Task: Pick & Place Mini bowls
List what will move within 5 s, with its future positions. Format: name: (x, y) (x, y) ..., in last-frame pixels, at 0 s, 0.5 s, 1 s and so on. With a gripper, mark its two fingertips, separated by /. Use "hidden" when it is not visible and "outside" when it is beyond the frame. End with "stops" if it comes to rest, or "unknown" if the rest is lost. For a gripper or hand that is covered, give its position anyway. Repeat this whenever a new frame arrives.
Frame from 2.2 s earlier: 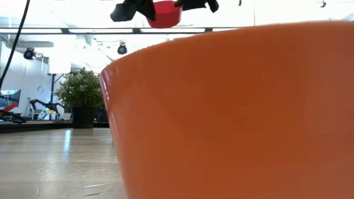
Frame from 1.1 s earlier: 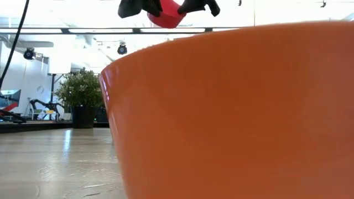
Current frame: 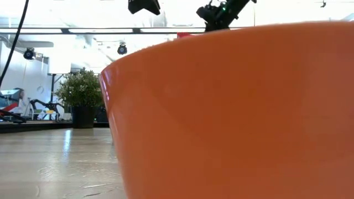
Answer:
robot's left gripper: (157, 9)/(158, 13) (148, 5)/(150, 7) (147, 6)/(150, 8) (147, 6)/(150, 8) (147, 6)/(150, 8) (148, 7)/(151, 9) (134, 24)/(137, 25) (116, 51)/(118, 50) (96, 102)/(96, 102) (106, 117)/(106, 117) (132, 124)/(132, 124)
robot's right gripper: (199, 53)/(199, 53) (207, 61)/(207, 61) (205, 74)/(205, 74) (204, 77)/(204, 77) (202, 75)/(204, 77) (207, 51)/(211, 55) (218, 14)/(219, 14) (220, 1)/(220, 1) stops

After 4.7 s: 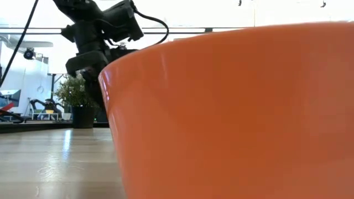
robot's left gripper: (115, 120)/(115, 120) (144, 128)/(144, 128) (177, 131)/(177, 131) (196, 117)/(196, 117) (176, 52)/(176, 52) (156, 6)/(156, 6) (149, 6)/(149, 6) (148, 7)/(148, 7) stops
robot's right gripper: (220, 1)/(220, 1) (220, 1)/(220, 1) (220, 1)/(220, 1) (229, 6)/(229, 6) (259, 26)/(259, 26) (254, 54)/(258, 59) (252, 96)/(258, 100) (246, 119)/(251, 121) (241, 134)/(246, 135) (243, 126)/(243, 126) (229, 57)/(229, 57)

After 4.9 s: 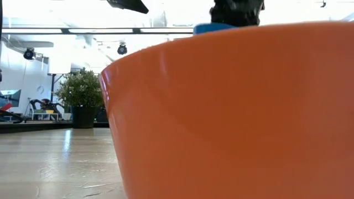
blue mini bowl: (220, 38) (226, 26) hidden hidden hidden hidden hidden hidden hidden hidden hidden
robot's right gripper: (229, 68)/(229, 68) (234, 40)/(234, 40) (243, 59)/(243, 59) (237, 71)/(237, 71) (237, 72)/(237, 72) (235, 72)/(238, 73) (228, 58)/(231, 59) (233, 68)/(233, 68) (233, 75)/(233, 75) (229, 42)/(229, 42) outside

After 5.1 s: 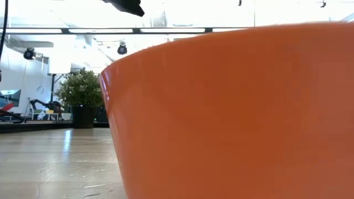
orange mini bowl: (254, 122) (254, 122) (254, 122) (254, 122) (254, 122) (184, 120) (119, 119) stops
robot's left gripper: (142, 10)/(142, 10) (140, 5)/(140, 5) (132, 1)/(132, 1) outside outside outside outside (93, 6)/(92, 5) (113, 12)/outside (95, 55)/(86, 30) (101, 72)/(98, 45)
robot's right gripper: outside outside outside outside outside outside (277, 119)/(277, 119) (256, 28)/(256, 28) outside outside outside

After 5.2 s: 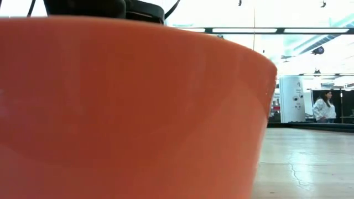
orange mini bowl: (118, 119) (118, 119) (118, 119) (117, 124) (117, 125) (117, 117) (108, 69) (118, 30) (146, 13) (163, 10) (160, 41)
robot's left gripper: (100, 88)/(99, 63) (122, 94)/(127, 73) (131, 93)/(136, 73) (125, 115)/(130, 97) (126, 116)/(131, 98) (124, 122)/(129, 105) (120, 127)/(120, 126) (133, 9)/(133, 9) outside (155, 25)/(155, 25) (146, 54)/(146, 54)

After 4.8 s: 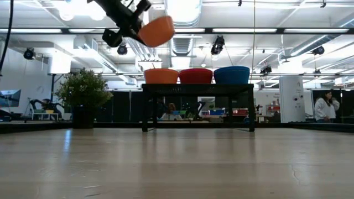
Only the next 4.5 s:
orange mini bowl: (157, 32) (165, 56) (160, 61) (161, 66) (161, 70) (161, 71) stops
robot's left gripper: (146, 43)/(146, 43) (153, 64)/(153, 64) (148, 65)/(148, 65) (149, 70)/(149, 69) (148, 70)/(151, 69) (150, 67)/(155, 64) (154, 58)/(159, 55) (158, 60)/(158, 60) (156, 66)/(156, 66) (158, 32)/(158, 32)

